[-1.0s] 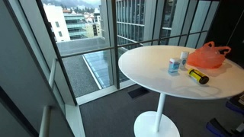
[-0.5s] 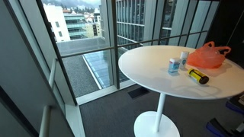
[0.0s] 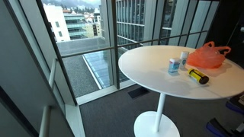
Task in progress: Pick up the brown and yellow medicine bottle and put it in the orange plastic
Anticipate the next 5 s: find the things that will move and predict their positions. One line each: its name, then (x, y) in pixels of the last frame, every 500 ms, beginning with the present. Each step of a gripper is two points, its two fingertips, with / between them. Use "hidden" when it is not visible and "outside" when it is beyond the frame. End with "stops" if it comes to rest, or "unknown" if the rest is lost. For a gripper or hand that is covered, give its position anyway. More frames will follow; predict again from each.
brown and yellow medicine bottle: (199, 76) (199, 76) (199, 76) (199, 76) (199, 76) (199, 76) (199, 76) (200, 70) (203, 61) (206, 51) (214, 39)
black robot gripper: (235, 29)/(242, 33) (219, 40)/(237, 42) (214, 45)/(232, 46) (209, 51)/(227, 51) (205, 59)/(221, 58) (200, 67)/(214, 65) (195, 74)/(207, 72) (195, 71)/(206, 69) (198, 62)/(209, 59) (201, 52)/(211, 50) (209, 40)/(219, 38)

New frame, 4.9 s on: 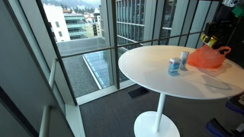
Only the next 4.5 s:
brown and yellow medicine bottle: (210, 41) (222, 34) (229, 38) (224, 44) (219, 50) (213, 55) (208, 59) (204, 61) stops
black robot gripper: (206, 42)/(216, 40) (217, 34)/(227, 33) (224, 38)/(234, 38) (219, 46)/(229, 45) (214, 51)/(225, 50) (209, 53)/(221, 53) (205, 56)/(217, 56) (203, 55)/(218, 56) (208, 51)/(223, 53) (218, 47)/(232, 49)

